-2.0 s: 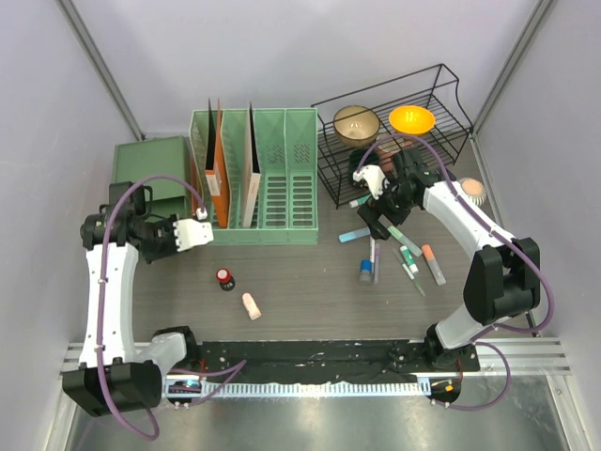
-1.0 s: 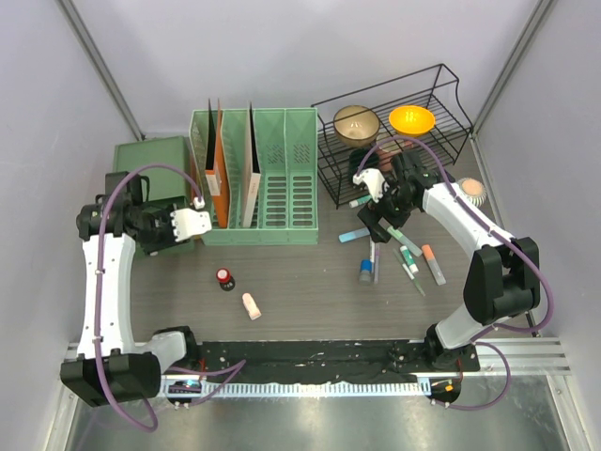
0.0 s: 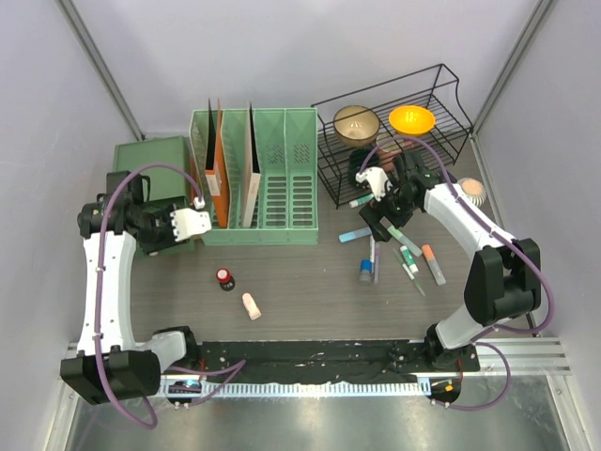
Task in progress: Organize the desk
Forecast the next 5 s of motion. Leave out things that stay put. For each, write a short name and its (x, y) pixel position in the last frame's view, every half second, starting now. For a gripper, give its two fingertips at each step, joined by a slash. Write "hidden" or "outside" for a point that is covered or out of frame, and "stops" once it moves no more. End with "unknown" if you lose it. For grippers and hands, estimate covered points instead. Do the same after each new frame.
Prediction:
light green highlighter: (405, 241) (405, 241) (405, 241) (405, 241) (405, 241) (402, 232) (382, 178) (334, 162) (319, 164) (311, 172) (310, 168)
robot's left gripper: (168, 234)/(170, 244) (169, 232)/(173, 247) (169, 214)/(180, 251) (170, 213)/(182, 251) (172, 214)/(185, 253) (181, 217)/(197, 254) (205, 223)/(222, 254) (254, 196)/(266, 228) (308, 168)/(317, 197) (313, 154)/(321, 182) (317, 163)/(323, 184)
robot's right gripper: (376, 238)/(395, 217) (383, 240)/(405, 221) (390, 244)/(412, 226) (392, 248)/(410, 233) (395, 241)/(402, 235) (395, 238)/(400, 234) (378, 173)/(383, 168) (329, 157)/(332, 152) (313, 156)/(314, 150) (305, 166)/(306, 160) (304, 163)/(305, 157)

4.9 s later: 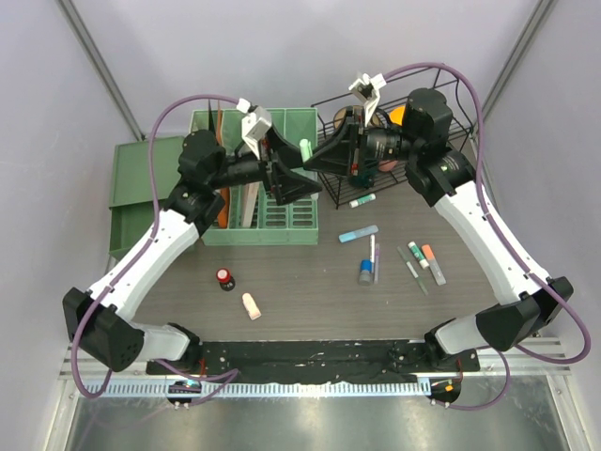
light green highlighter: (310, 169) (308, 166) (282, 159) (214, 182) hidden hidden hidden hidden hidden hidden (158, 228)
robot's left gripper: (317, 161)/(323, 185) (320, 171)/(322, 178) (290, 161)/(293, 168) (199, 176)/(206, 182) (169, 199)/(178, 202) (143, 212)/(152, 215) (143, 215)/(151, 220) (146, 222)/(153, 227) (145, 219)/(151, 225) stops
robot's right gripper: (304, 164)/(305, 158) (304, 164)/(306, 155) (316, 172)/(328, 147) (323, 181)/(338, 157) (324, 192)/(339, 168) (325, 196)/(339, 172) (325, 197)/(339, 173) (331, 201)/(348, 179) (335, 205)/(353, 183) (339, 206)/(358, 185) (350, 207)/(372, 188)

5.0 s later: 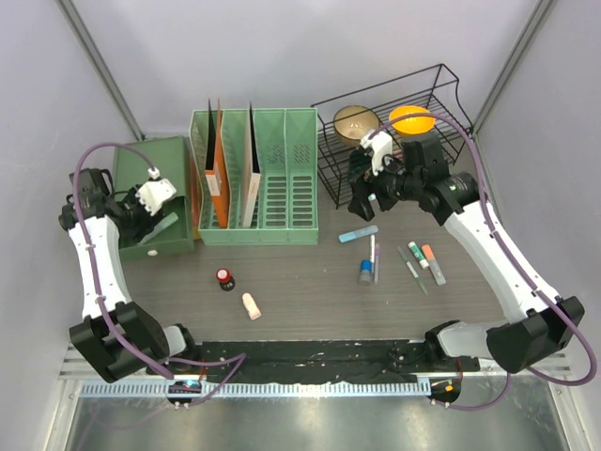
light blue highlighter: (358, 234) (358, 234) (358, 234) (358, 234) (354, 229) (343, 217) (333, 204) (319, 197) (301, 204) (298, 203) (296, 202)
white pen: (372, 255) (372, 255) (372, 255) (372, 255) (372, 257) (372, 262) (372, 267) stops
robot's left gripper: (143, 217)/(153, 229) (130, 187)/(157, 213) (136, 177)/(165, 203) (138, 180)/(169, 208) (141, 185)/(172, 213) (147, 189)/(176, 216) (192, 204)/(214, 232) (268, 201)/(280, 230) (276, 169)/(291, 196) (282, 172)/(294, 202) (286, 178)/(295, 206)
robot's right gripper: (351, 207)/(372, 188) (369, 236)/(385, 216) (365, 251)/(373, 229) (359, 243)/(364, 220) (359, 239)/(360, 228) (357, 238)/(358, 234) (345, 212)/(347, 206) (316, 204)/(317, 198) (300, 210)/(300, 204) (297, 212)/(297, 205) (295, 208)/(295, 202)

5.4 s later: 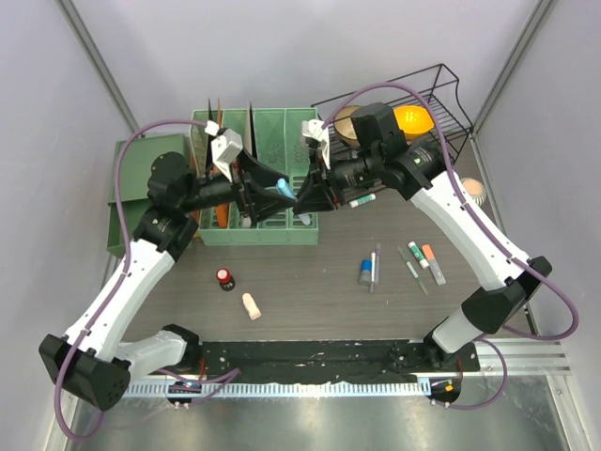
light blue highlighter: (294, 202) (293, 199) (270, 192) (208, 189) (163, 203) (145, 215) (137, 221) (138, 221) (140, 222) stops
robot's left gripper: (289, 179)/(296, 200) (293, 188)/(294, 192) (278, 177)/(282, 184) (203, 176)/(209, 182) (155, 189)/(163, 194) (139, 205)/(146, 211) (139, 209)/(145, 214) (141, 209)/(147, 216) (140, 202)/(155, 217) (140, 176)/(170, 199) (145, 181)/(176, 204)
robot's right gripper: (294, 209)/(294, 202) (293, 211)/(293, 200) (304, 222)/(310, 198) (328, 215)/(340, 192) (336, 216)/(349, 195) (338, 221)/(349, 200) (343, 218)/(356, 198) (349, 219)/(363, 200) (378, 218)/(397, 204) (410, 248)/(427, 238) (418, 258)/(430, 251)

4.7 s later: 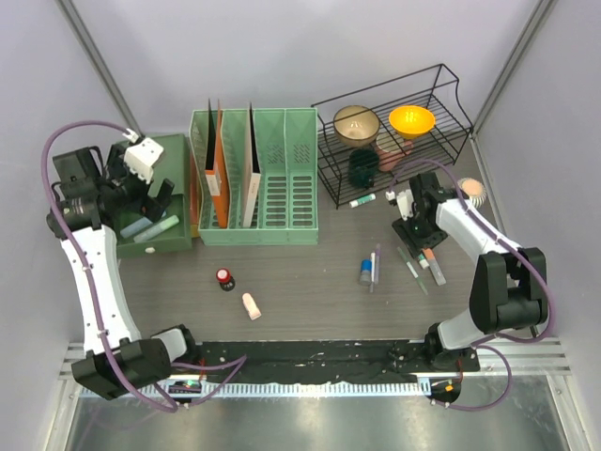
green and white glue stick: (418, 255) (418, 255) (418, 255) (418, 255) (417, 255) (406, 242) (379, 209) (320, 192) (302, 185) (295, 185) (294, 190)
robot's left gripper: (140, 176)/(172, 198) (146, 182)/(177, 206) (148, 187)/(178, 210) (148, 189)/(179, 212) (148, 189)/(178, 212) (150, 189)/(180, 213) (165, 181)/(193, 204) (239, 191)/(254, 220) (277, 170)/(292, 198) (285, 167)/(295, 186) (287, 171)/(293, 183)
robot's right gripper: (414, 257)/(430, 248) (418, 257)/(429, 251) (421, 257)/(433, 251) (415, 260)/(426, 254) (413, 260)/(423, 255) (413, 257)/(418, 254) (383, 210)/(388, 206) (317, 195)/(319, 190) (295, 187)/(297, 181) (287, 187)/(288, 181) (289, 196)/(291, 190)

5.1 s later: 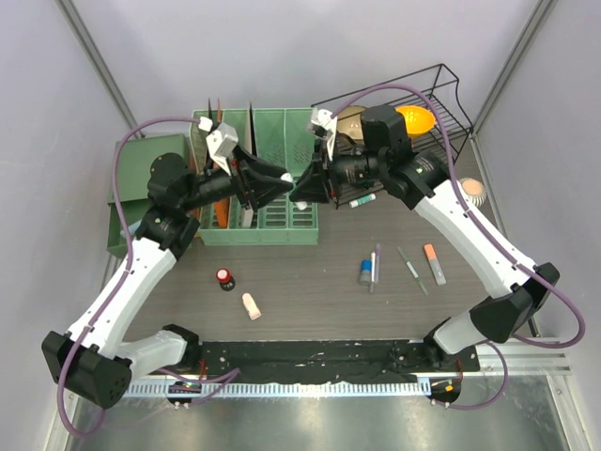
green and white glue stick: (294, 191) (294, 191) (295, 192) (292, 191) (259, 173) (177, 180) hidden hidden hidden hidden hidden
robot's left gripper: (287, 171)/(293, 183) (290, 173)/(294, 182) (293, 176)/(295, 180) (293, 177)/(294, 179) (260, 156)/(263, 159) (179, 168)/(183, 171) (142, 186)/(146, 190) (145, 204)/(148, 208) (143, 203)/(146, 206) (145, 206)/(148, 210) (140, 200)/(153, 219)
robot's right gripper: (290, 196)/(292, 190) (291, 196)/(292, 190) (290, 197)/(291, 191) (288, 203)/(293, 183) (302, 207)/(314, 182) (316, 216)/(330, 192) (331, 214)/(347, 192) (332, 218)/(348, 196) (333, 220)/(349, 198) (342, 225)/(358, 204) (362, 227)/(380, 208)

